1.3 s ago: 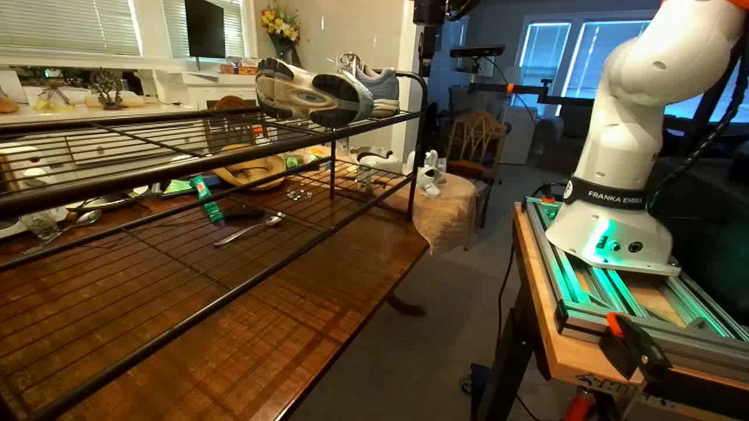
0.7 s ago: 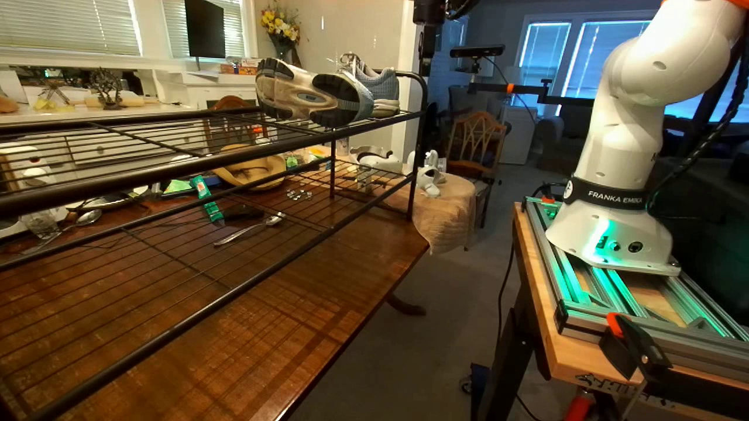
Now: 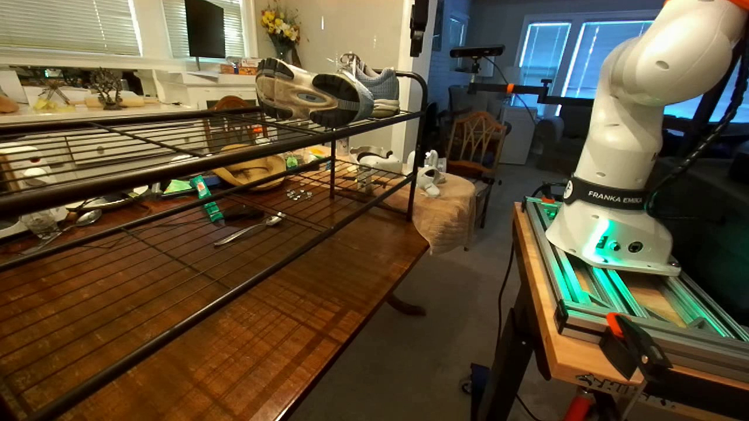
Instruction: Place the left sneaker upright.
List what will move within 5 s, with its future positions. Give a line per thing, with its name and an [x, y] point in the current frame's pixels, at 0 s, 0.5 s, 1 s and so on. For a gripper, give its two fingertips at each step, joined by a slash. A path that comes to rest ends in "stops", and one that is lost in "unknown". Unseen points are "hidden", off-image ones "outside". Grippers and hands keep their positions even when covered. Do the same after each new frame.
gripper: [414, 56]/[417, 53] [398, 54]/[399, 47] [381, 72]/[377, 59] [367, 85]/[359, 72] [359, 91]/[349, 75] [353, 96]/[346, 87] [346, 86]/[344, 83] [345, 78]/[344, 77] [346, 68]/[346, 68] stops

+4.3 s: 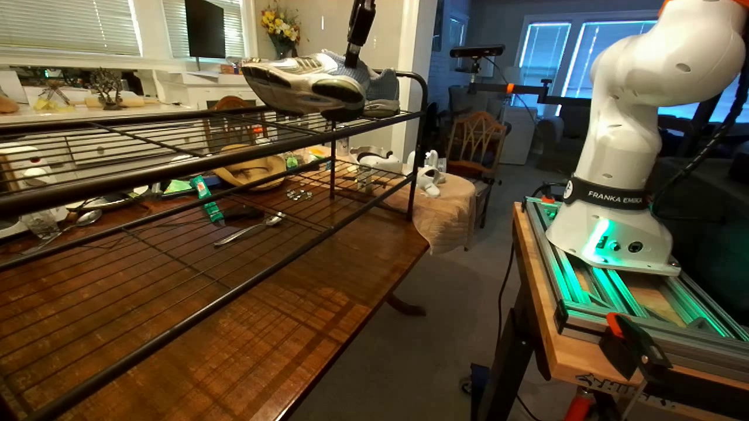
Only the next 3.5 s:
gripper: [349, 66]/[350, 67] [349, 65]/[350, 67] [355, 66]/[356, 68] [352, 62]/[355, 67] [347, 42]/[350, 50] [356, 27]/[351, 25] [366, 9]/[358, 1] [368, 3]/outside

